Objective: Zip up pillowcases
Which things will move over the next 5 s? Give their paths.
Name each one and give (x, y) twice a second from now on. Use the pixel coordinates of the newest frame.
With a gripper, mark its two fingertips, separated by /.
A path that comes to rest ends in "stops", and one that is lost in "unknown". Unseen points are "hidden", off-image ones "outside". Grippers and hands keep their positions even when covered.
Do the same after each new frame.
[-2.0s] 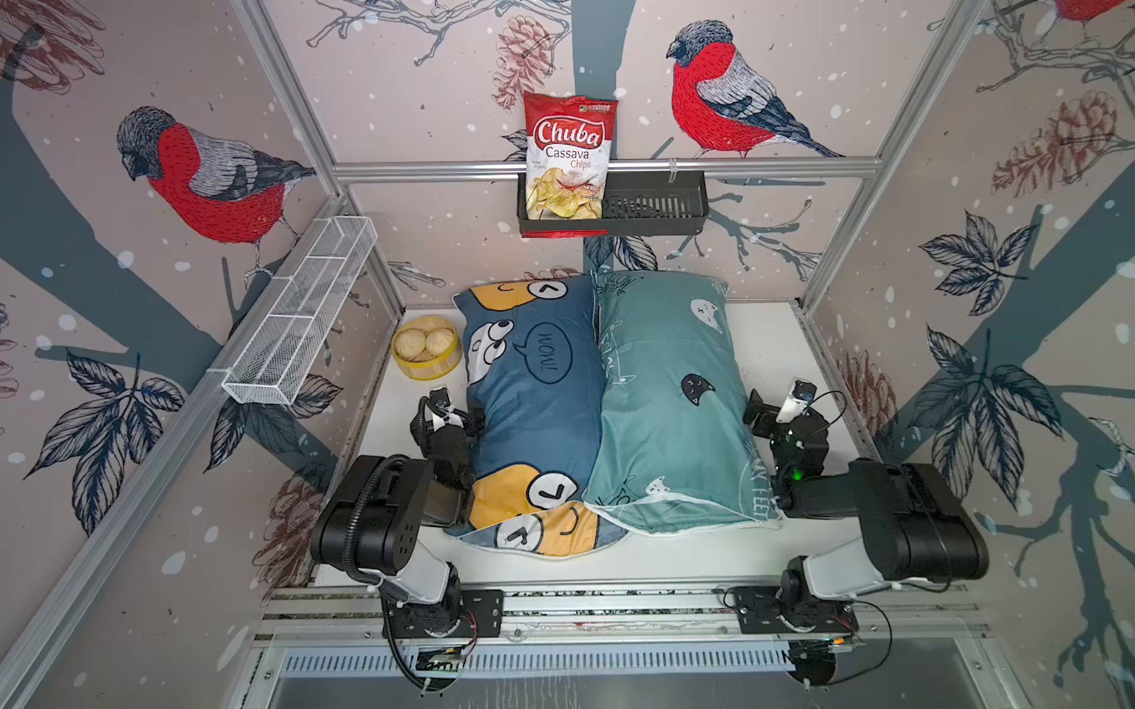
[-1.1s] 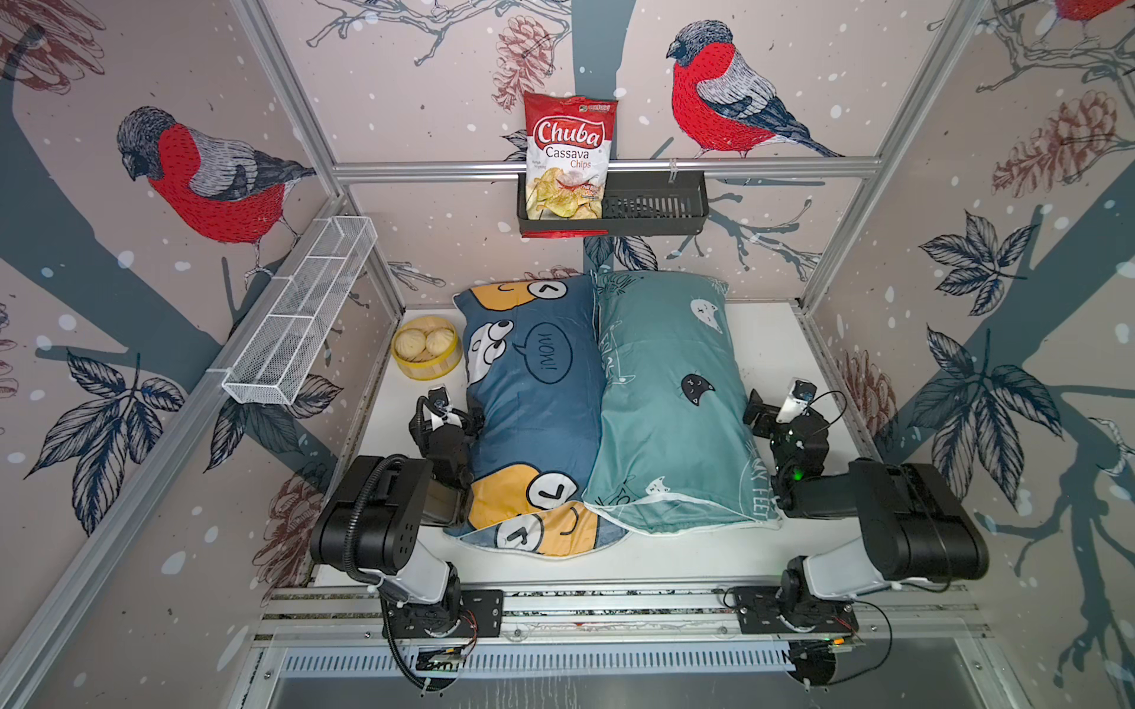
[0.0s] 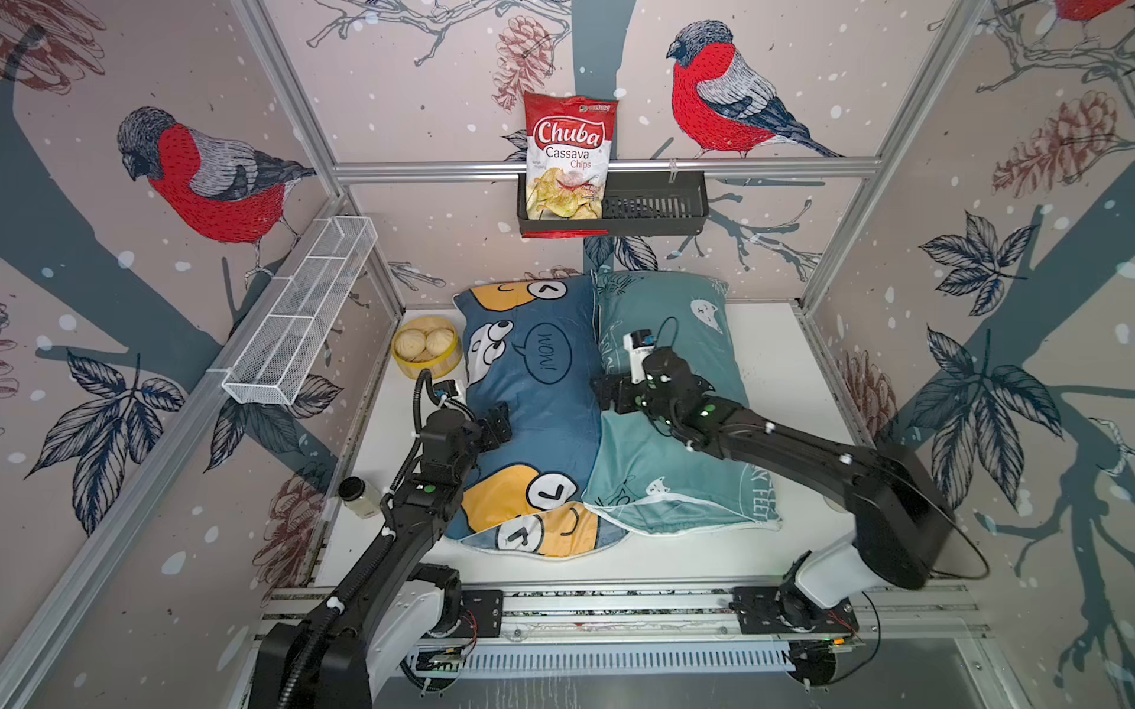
blue cartoon pillow: (534, 418) (539, 418) (561, 402) (584, 386) stops
teal cat-print pillow: (672, 406) (706, 402) (722, 399) (738, 395) stops
robot's left gripper: (470, 414)/(505, 404) (484, 429)/(513, 420) (522, 412)/(549, 405) (556, 394)/(584, 388) (534, 406)/(568, 403) (534, 479)/(559, 476) (554, 486)/(571, 481) (568, 482)/(578, 479) (572, 471)/(573, 470) stops
robot's right gripper: (592, 380)/(628, 374) (626, 390)/(658, 394) (651, 394)/(687, 393) (595, 466)/(623, 451) (619, 416)/(637, 416) (620, 404)/(637, 404) (621, 404)/(638, 405) (623, 407)/(640, 407) (630, 417)/(651, 416) (610, 474)/(618, 471) (587, 482)/(591, 481)

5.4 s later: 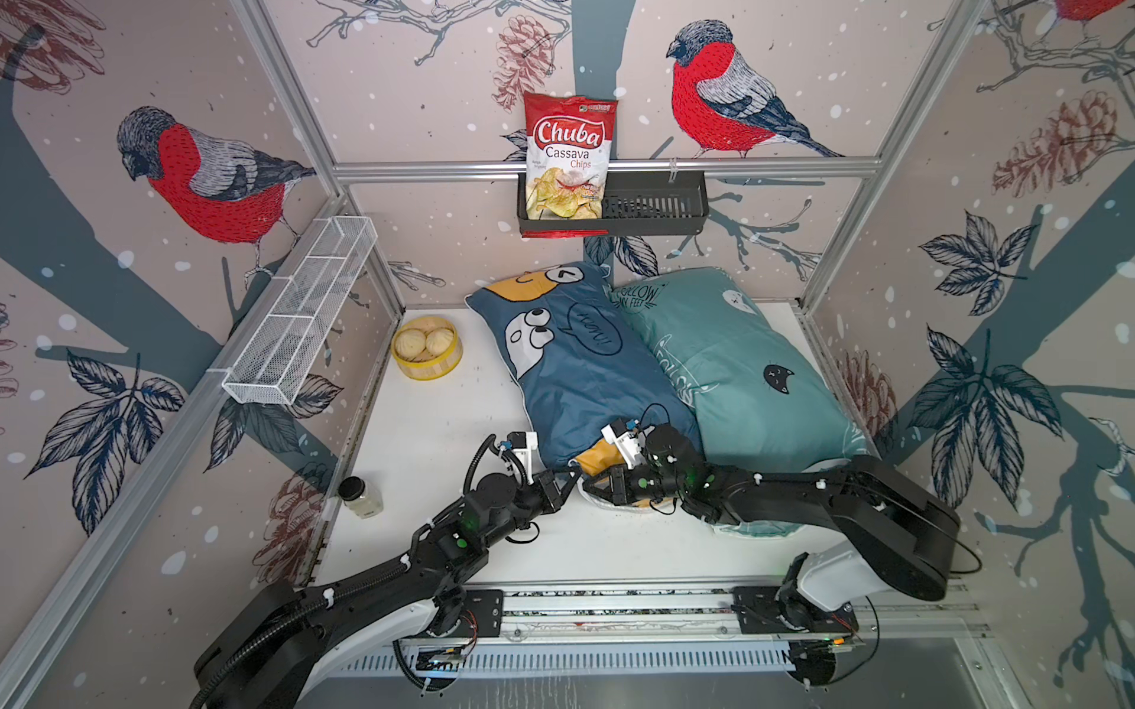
robot's left gripper: (580, 471)/(581, 470) (593, 474)/(594, 473) (587, 469)/(588, 468) (587, 468)/(588, 468) (586, 468)/(587, 467) (587, 468)/(588, 468) (587, 468)/(587, 468) (578, 465)/(579, 465) (557, 462)/(558, 461) (545, 455)/(546, 455) (520, 444)/(521, 443)
robot's right gripper: (583, 487)/(586, 487) (591, 482)/(594, 481) (611, 481)/(615, 480) (597, 486)/(602, 485) (591, 484)/(595, 484) (591, 481)/(594, 481) (592, 481)/(593, 481) (586, 483)/(587, 483) (589, 487)/(590, 487) (604, 488)/(604, 488) (616, 489)/(617, 489)

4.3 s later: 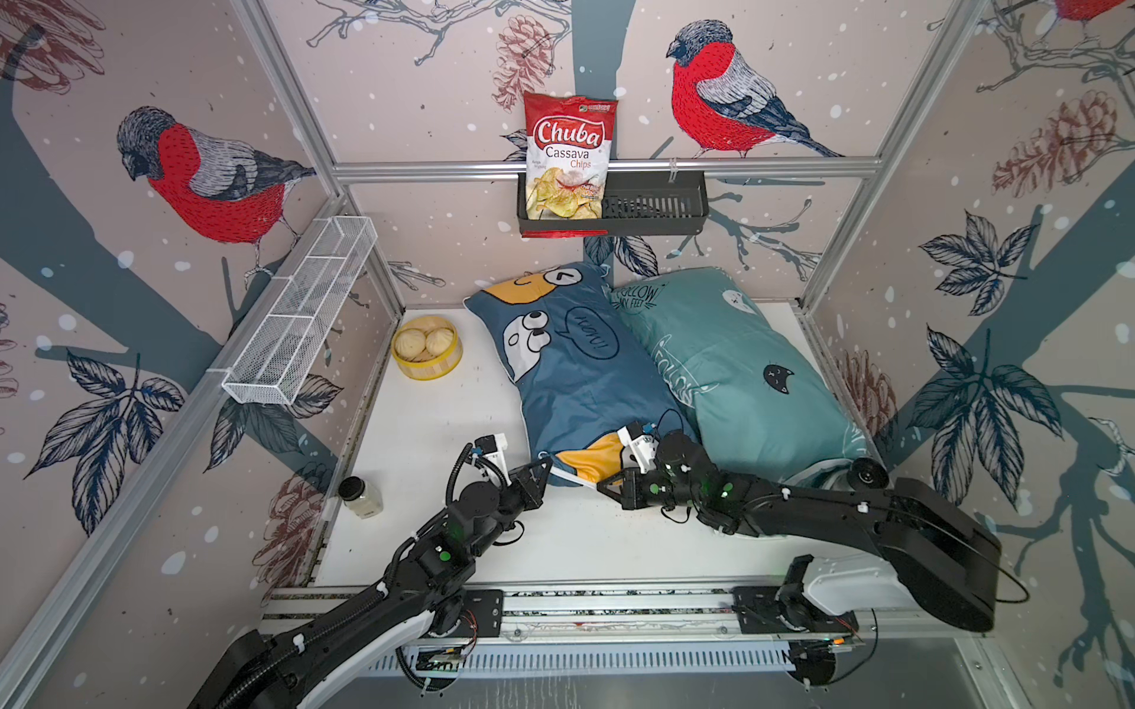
blue cartoon pillow: (587, 378) (578, 380) (572, 382) (568, 382) (562, 384) (557, 392) (557, 391) (553, 389) (543, 388) stops
teal cat-print pillow: (740, 393) (740, 393) (740, 393) (740, 393) (740, 393) (739, 394) (735, 396) (718, 397) (685, 398) stops
robot's left gripper: (549, 459)/(550, 459) (530, 450)/(531, 450) (513, 439)/(514, 438) (503, 433)/(504, 433) (492, 425)/(493, 425) (460, 390)/(500, 381) (569, 432)/(598, 437) (509, 424)/(532, 421) (520, 404)/(548, 403) (606, 393)/(627, 394) (683, 413)/(701, 419)
robot's right gripper: (598, 488)/(598, 487) (611, 489)/(612, 489) (630, 492)/(631, 492) (670, 494)/(671, 494) (677, 499)/(679, 499) (687, 432)/(724, 441) (783, 386)/(811, 403) (744, 397)/(761, 406) (668, 400)/(681, 404) (674, 401)/(704, 409) (762, 414)/(794, 440)

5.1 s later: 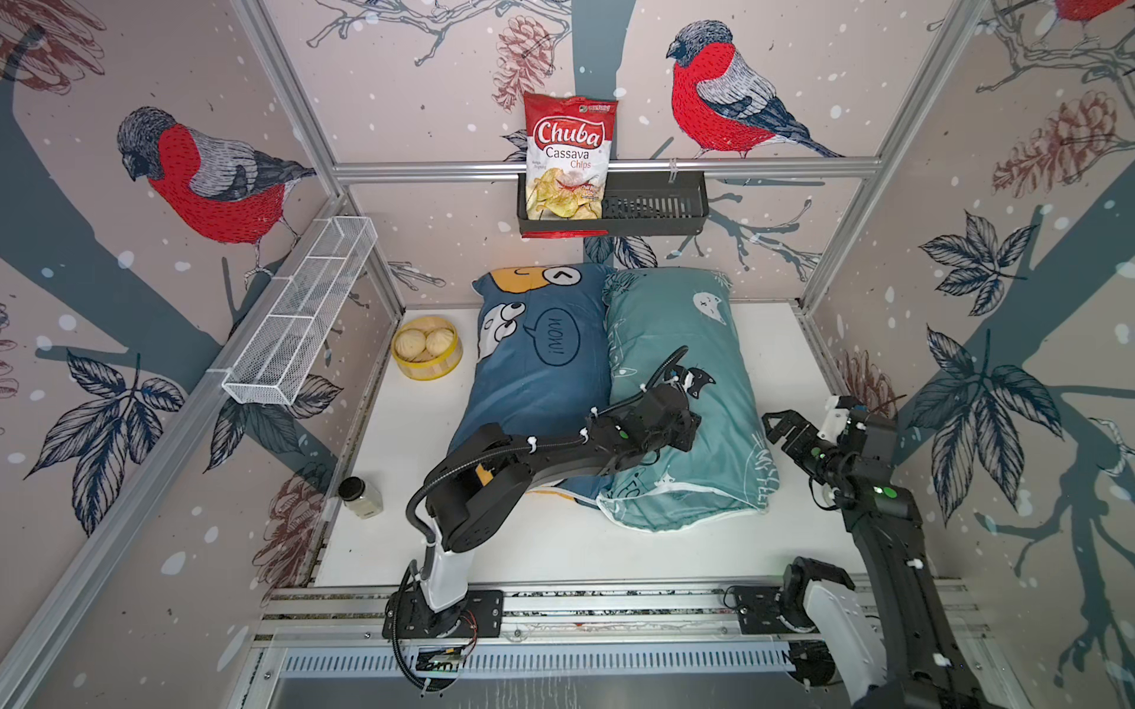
robot's left gripper: (683, 413)/(700, 418) (644, 383)/(655, 384) (642, 384)/(653, 384) (642, 384)/(652, 384) (643, 385)/(653, 385) (641, 386)/(651, 386) (617, 381)/(645, 381) (639, 428)/(666, 433) (678, 467)/(690, 465) (693, 465)/(703, 462) (696, 462)/(704, 459)
robot's right gripper: (764, 416)/(795, 443) (750, 429)/(776, 453) (722, 456)/(735, 473) (723, 461)/(728, 467) (712, 466)/(717, 474) (717, 459)/(721, 465) (722, 455)/(723, 456) (721, 454)/(722, 455) (719, 452)/(720, 453) (710, 455)/(710, 456) (703, 455)/(704, 456)

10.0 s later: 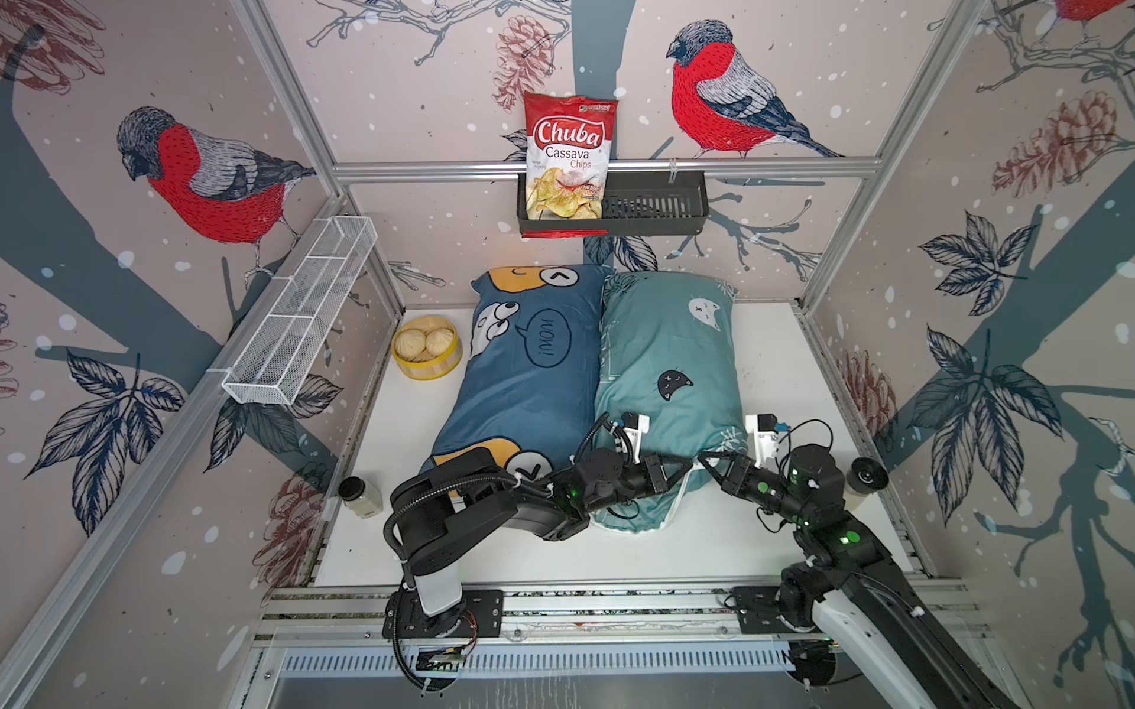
teal cat-print pillow: (667, 397) (667, 397) (667, 397) (667, 397) (667, 397) (667, 396) (668, 394) (672, 390) (678, 387) (683, 384) (688, 384)
robot's left gripper: (689, 464)/(692, 463) (691, 464)/(691, 464) (693, 463)/(694, 463) (695, 465)/(698, 465) (696, 465)/(697, 465) (691, 469)/(692, 469) (684, 475)/(684, 474) (674, 477)/(674, 477) (660, 488)/(661, 489) (638, 500)/(639, 500) (615, 511)/(616, 511)
robot's right gripper: (699, 456)/(700, 456) (699, 456)/(700, 457) (701, 457)/(702, 457) (701, 457)/(702, 457) (701, 457)/(702, 458) (705, 457)/(706, 457) (727, 448)/(729, 449) (743, 440)/(744, 441) (759, 431)/(760, 432) (770, 423)/(772, 424) (789, 413)/(791, 414)

